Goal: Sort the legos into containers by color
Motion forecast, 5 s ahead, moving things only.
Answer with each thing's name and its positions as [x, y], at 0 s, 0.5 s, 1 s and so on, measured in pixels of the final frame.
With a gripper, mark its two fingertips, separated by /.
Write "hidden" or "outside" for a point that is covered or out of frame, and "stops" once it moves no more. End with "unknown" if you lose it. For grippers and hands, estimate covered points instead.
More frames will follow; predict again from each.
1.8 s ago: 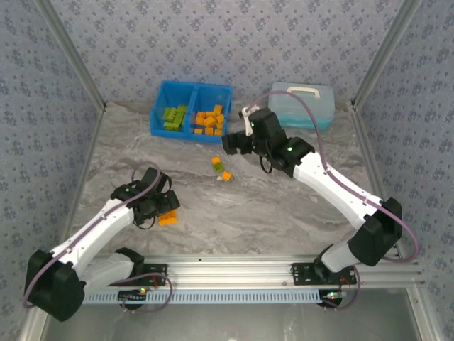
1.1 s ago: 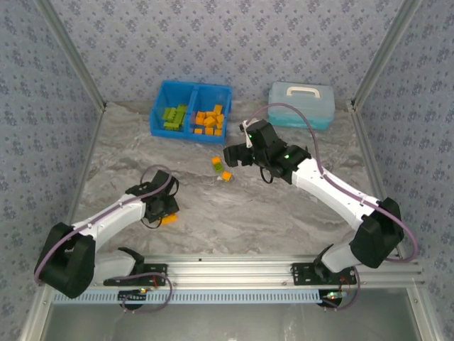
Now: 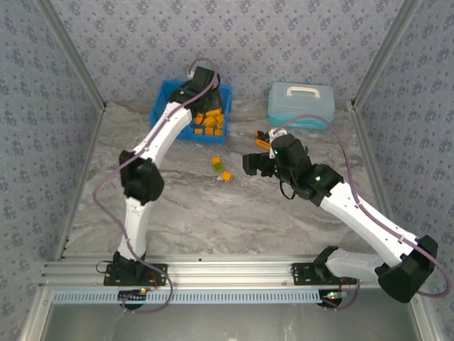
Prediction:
small green lego: [219, 167] [219, 167] [219, 167] [219, 167] [219, 167] hidden hidden hidden hidden hidden [179, 117]
robot's left gripper: [202, 103]/[214, 100] [197, 103]/[213, 101] [200, 93]/[223, 90] [175, 155]/[199, 153] [150, 177]/[178, 180] [147, 181]/[174, 185] [134, 179]/[163, 181] [125, 180]/[155, 180] [125, 180]/[154, 179] [125, 181]/[154, 178] [145, 180]/[169, 174]
robot's right gripper: [248, 157]/[274, 154] [255, 159]/[282, 156] [250, 162]/[277, 159] [229, 168]/[251, 163] [212, 162]/[228, 156] [214, 169]/[222, 166] [197, 144]/[204, 142] [180, 110]/[187, 108] [177, 100]/[185, 99] [175, 93]/[193, 92] [205, 99]/[233, 89]

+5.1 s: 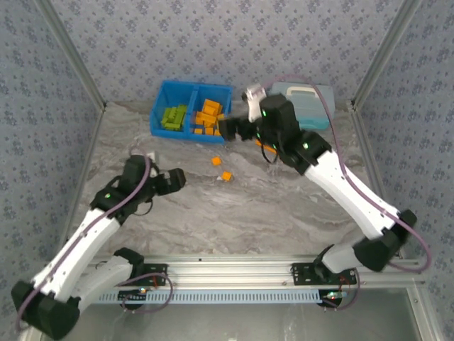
small orange lego: [216, 161] [216, 161] [216, 161] hidden hidden hidden [211, 113] stops
robot's left gripper: [157, 182]/[181, 176] [203, 167]/[222, 160] [211, 161]/[226, 156] [208, 164]/[217, 161] [207, 150]/[213, 148] [200, 101]/[207, 99] [200, 102]/[214, 98] [202, 128]/[220, 126] [211, 172]/[232, 177] [221, 174]/[232, 178] [222, 175]/[229, 177]
robot's right gripper: [222, 119]/[250, 110] [259, 167]/[286, 164] [267, 173]/[294, 171] [267, 172]/[294, 171] [265, 172]/[292, 171] [265, 172]/[292, 172] [263, 173]/[289, 173] stops

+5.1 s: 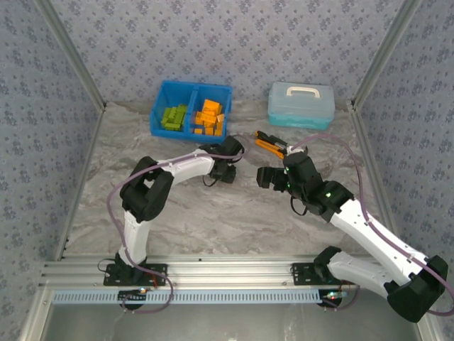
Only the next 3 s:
robot's left gripper: [222, 175]/[229, 177] [210, 111]/[218, 112] [202, 121]/[211, 122] [199, 111]/[212, 111] [160, 139]/[188, 139] [134, 167]/[162, 165] [123, 173]/[150, 168]
robot's right gripper: [262, 172]/[288, 173] [262, 172]/[288, 174] [262, 173]/[288, 174] [260, 169]/[286, 170] [293, 165]/[321, 168] [307, 166]/[331, 169] [304, 164]/[328, 166]

